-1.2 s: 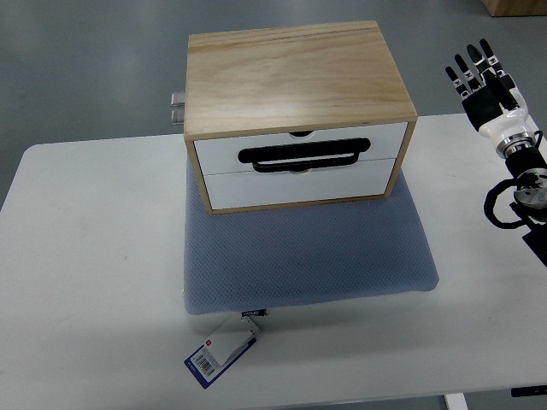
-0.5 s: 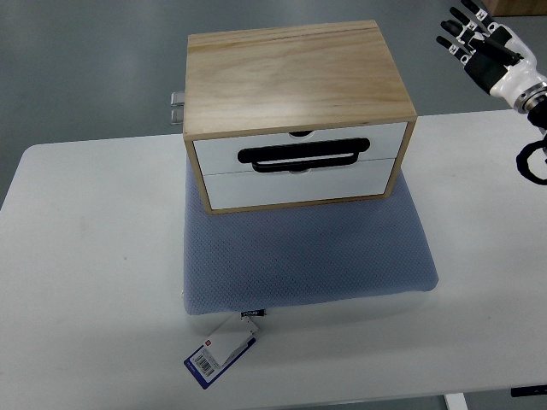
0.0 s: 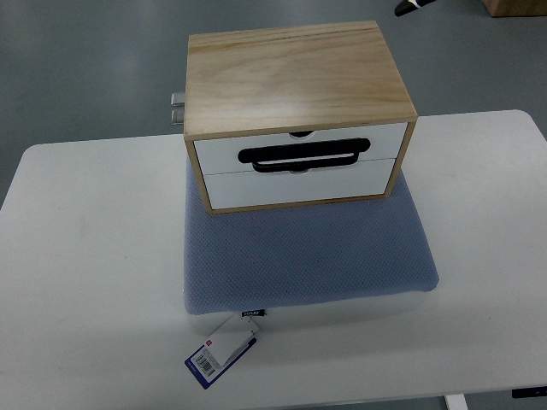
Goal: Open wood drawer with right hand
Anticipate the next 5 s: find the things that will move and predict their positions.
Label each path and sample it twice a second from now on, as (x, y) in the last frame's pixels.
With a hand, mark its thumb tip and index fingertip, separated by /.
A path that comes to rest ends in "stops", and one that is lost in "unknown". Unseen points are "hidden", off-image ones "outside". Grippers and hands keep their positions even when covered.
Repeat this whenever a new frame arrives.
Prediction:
white-front wooden drawer with black handle: (302, 149) (302, 149) (302, 149) (302, 149) (302, 155) (301, 171) (297, 180) (297, 181) (312, 175) stops
five-fingered robot hand: (397, 13)/(376, 0) (320, 115)/(275, 53) (307, 178)/(280, 125) (320, 194)/(293, 144) (322, 217)/(292, 165) (332, 251)/(285, 204) (332, 273)/(275, 225) (334, 275)/(273, 226) (363, 253)/(304, 215) (359, 216)/(295, 174) outside

